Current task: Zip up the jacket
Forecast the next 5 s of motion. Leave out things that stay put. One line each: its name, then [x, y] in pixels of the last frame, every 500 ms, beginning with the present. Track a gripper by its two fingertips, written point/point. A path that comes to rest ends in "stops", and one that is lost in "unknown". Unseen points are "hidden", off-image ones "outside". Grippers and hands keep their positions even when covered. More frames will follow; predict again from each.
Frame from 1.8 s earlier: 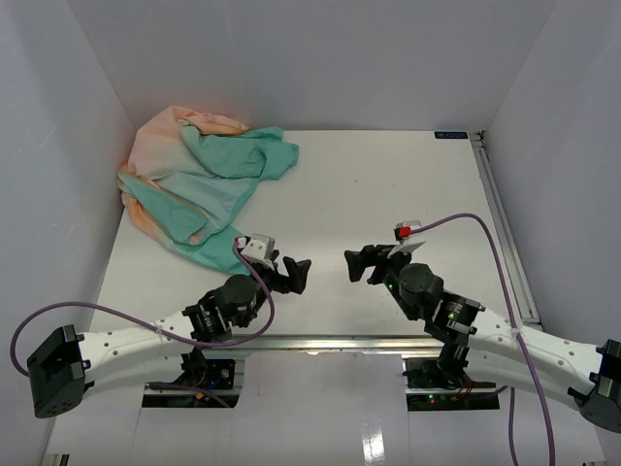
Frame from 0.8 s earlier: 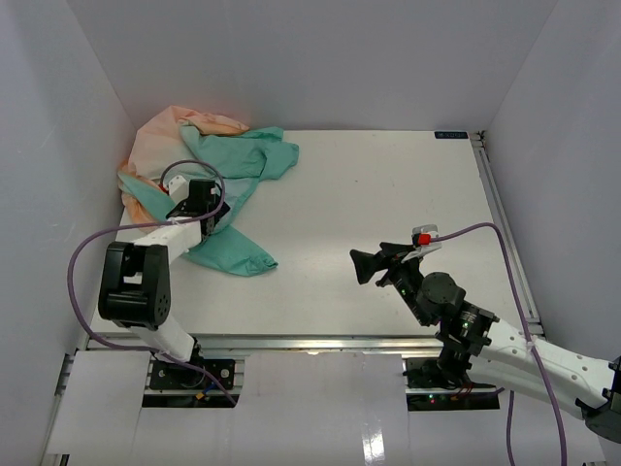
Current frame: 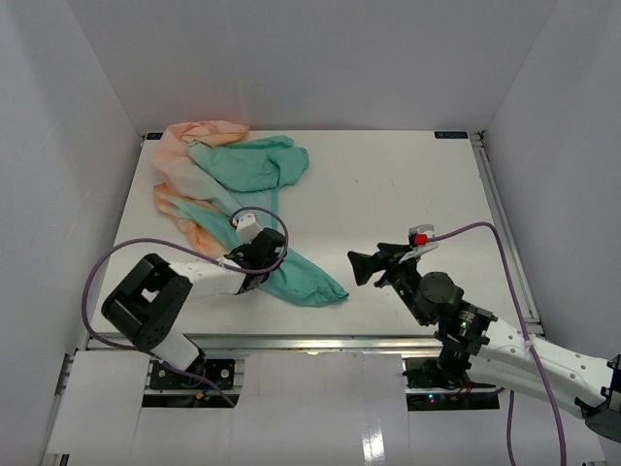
peach and teal jacket: [234, 207] [238, 217] [238, 217] [274, 221] [301, 233] [309, 238] [306, 234] [301, 227] stops
robot's left gripper: [268, 254]/[268, 254] [252, 193]/[274, 179] [252, 197]/[272, 188] [305, 195]/[305, 195] [333, 249]/[345, 254] [305, 231]/[320, 230] [288, 252]/[305, 249] [267, 238]/[285, 235] [281, 249]/[300, 249] [280, 247]/[298, 247] [298, 251]/[312, 253]
robot's right gripper: [349, 252]/[376, 244] [349, 252]/[377, 244] [350, 253]/[377, 245] [349, 253]/[377, 246] [352, 251]/[381, 246] [346, 256]/[373, 249] [330, 265]/[348, 258] [335, 267]/[349, 261] [329, 264]/[341, 259] [333, 266]/[338, 264] [332, 250]/[332, 250]

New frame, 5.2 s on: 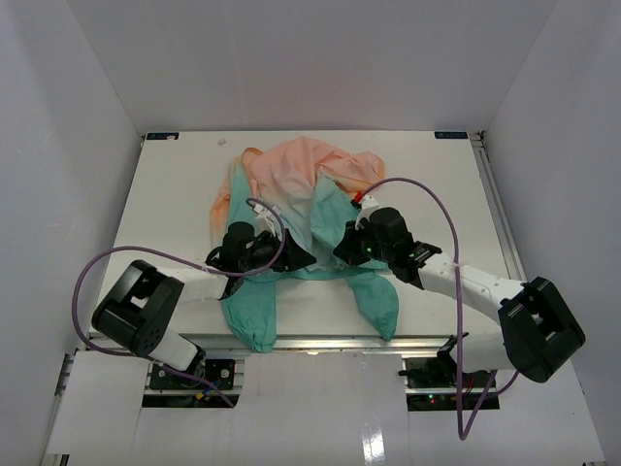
robot's left gripper: [305, 258]/[316, 259] [313, 261]/[320, 264] [305, 252]/[315, 256] [303, 253]/[314, 256] [294, 249]/[307, 250] [273, 237]/[289, 236] [274, 240]/[290, 240] [274, 241]/[290, 240] [275, 241]/[291, 240] [289, 248]/[302, 249] [307, 262]/[315, 264]
robot's right gripper: [333, 252]/[333, 252] [327, 255]/[328, 255] [353, 267]/[359, 266] [358, 248]/[369, 246] [331, 265]/[338, 260] [335, 278]/[341, 274] [344, 272]/[350, 268] [347, 272]/[352, 269] [346, 273]/[346, 273] [335, 261]/[335, 261] [322, 265]/[322, 265]

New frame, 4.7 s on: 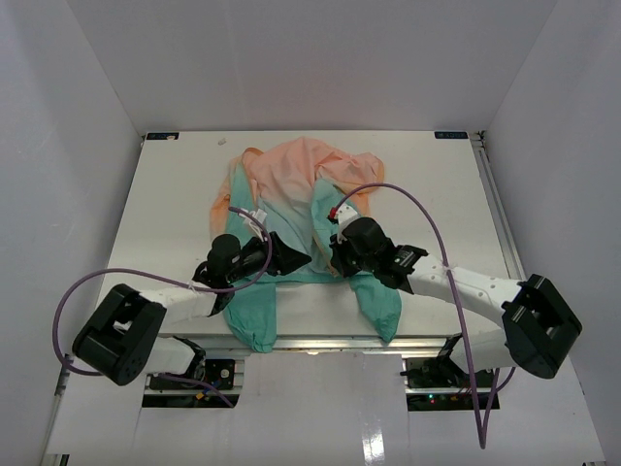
robot's left gripper: [300, 256]/[310, 257] [310, 259]/[317, 261] [314, 260]/[320, 262] [319, 264]/[319, 264] [319, 266]/[319, 266] [319, 265]/[319, 265] [319, 265]/[319, 265] [318, 265]/[318, 265] [317, 264]/[317, 264] [299, 249]/[306, 249] [255, 260]/[269, 257]
robot's right gripper: [331, 262]/[331, 262] [319, 268]/[319, 268] [317, 271]/[317, 270] [315, 273]/[317, 271] [314, 278]/[318, 274] [313, 279]/[319, 273] [313, 280]/[318, 276] [311, 282]/[317, 276] [313, 278]/[313, 278] stops

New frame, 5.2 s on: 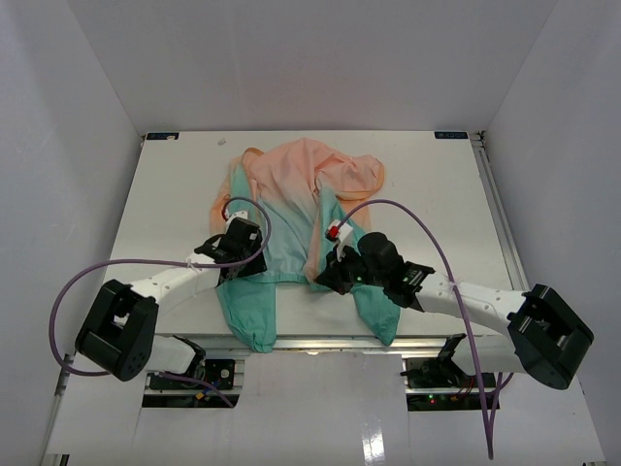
peach and teal jacket: [299, 231] [299, 231] [299, 231] [299, 231] [300, 230] [300, 230] [300, 231] [299, 233] [299, 240] [299, 246] [299, 247]
robot's left gripper: [249, 268]/[262, 265] [247, 253]/[261, 250] [242, 259]/[255, 257] [253, 254]/[253, 254] [247, 236]/[247, 236] [245, 238]/[251, 237] [254, 238]/[254, 238] [274, 241]/[274, 241] [276, 246]/[276, 246] [280, 249]/[280, 249] [285, 258]/[285, 258]
robot's right gripper: [316, 279]/[316, 279] [315, 279]/[315, 279] [315, 280]/[315, 280] [315, 280]/[315, 280] [316, 281]/[316, 281] [316, 281]/[316, 281] [316, 281]/[316, 281] [314, 276]/[314, 276] [301, 270]/[301, 270] stops

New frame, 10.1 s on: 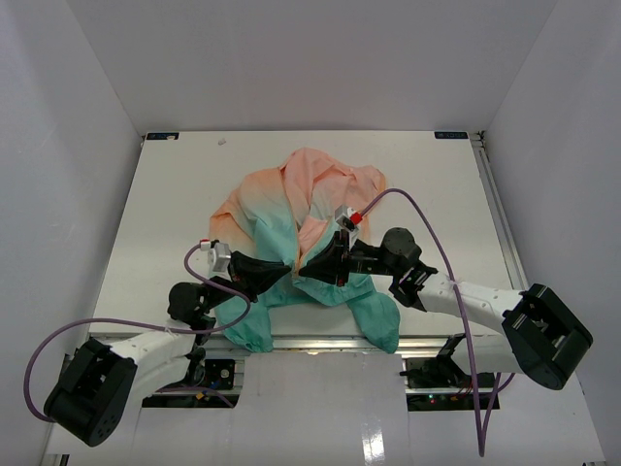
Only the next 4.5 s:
robot's left gripper: [290, 266]/[290, 266] [289, 265]/[289, 265] [288, 264]/[288, 264] [288, 264]/[288, 264] [288, 266]/[288, 266] [289, 269]/[289, 269] [292, 277]/[292, 277] [294, 281]/[294, 281] stops

